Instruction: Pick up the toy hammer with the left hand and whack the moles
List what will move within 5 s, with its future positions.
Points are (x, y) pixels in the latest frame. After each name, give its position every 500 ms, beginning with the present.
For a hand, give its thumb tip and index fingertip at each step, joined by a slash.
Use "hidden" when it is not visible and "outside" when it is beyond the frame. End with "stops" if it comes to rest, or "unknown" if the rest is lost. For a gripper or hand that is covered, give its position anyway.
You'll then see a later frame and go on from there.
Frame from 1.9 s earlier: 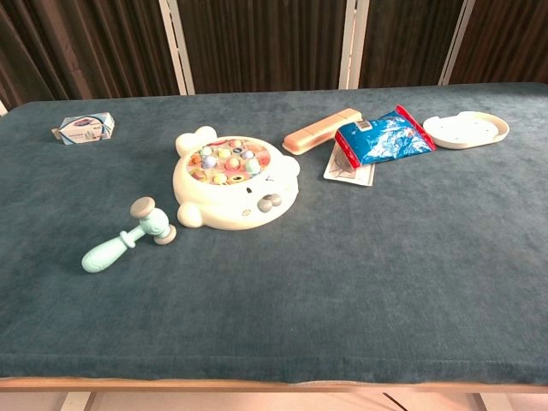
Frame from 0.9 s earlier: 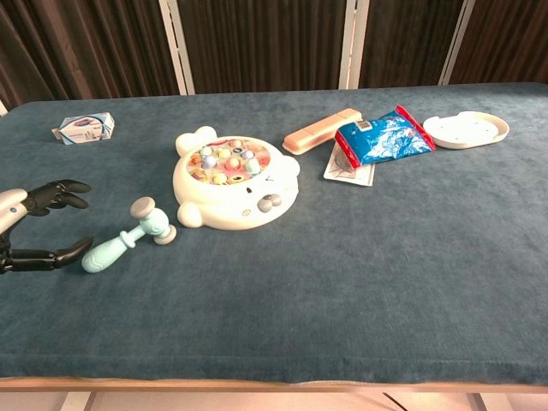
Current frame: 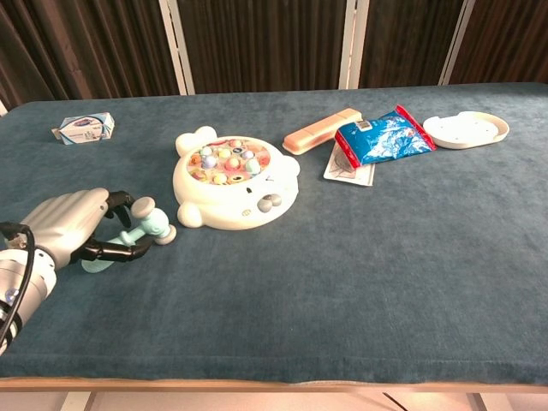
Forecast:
mint green toy hammer: (133, 235) (131, 234) (130, 230) (130, 231) (131, 232) (131, 230) (134, 229) (134, 211) (136, 164) (168, 134) (177, 140)
left robot hand: (152, 241)/(138, 208) (133, 249)/(134, 223) (131, 244)/(134, 221) (134, 241)/(136, 218) (138, 240)/(137, 218) (138, 238)/(137, 218) (142, 236)/(141, 214) (141, 215)/(138, 196) (146, 169)/(140, 152) (177, 140)/(175, 121) (186, 145)/(184, 128)

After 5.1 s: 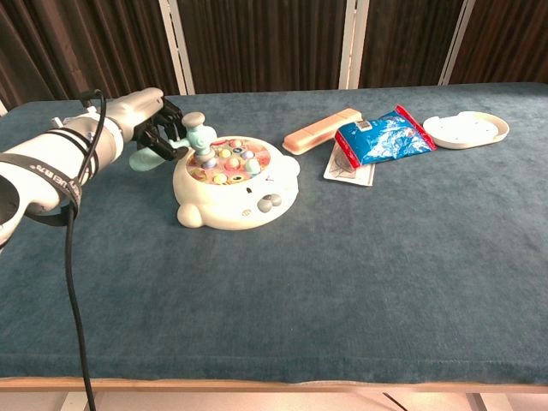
mint green toy hammer: (177, 143) (179, 148) (201, 133) (205, 152) (203, 138) (154, 173) (137, 214) (135, 220) (130, 220) (133, 223) (131, 218)
left robot hand: (187, 148)/(184, 132) (190, 153)/(188, 137) (212, 138)/(210, 121) (215, 157)/(212, 140) (213, 143)/(210, 126) (161, 182)/(162, 162) (148, 220)/(145, 203) (146, 225)/(140, 208) (141, 225)/(134, 209) (144, 228)/(140, 211) (137, 223)/(154, 187)

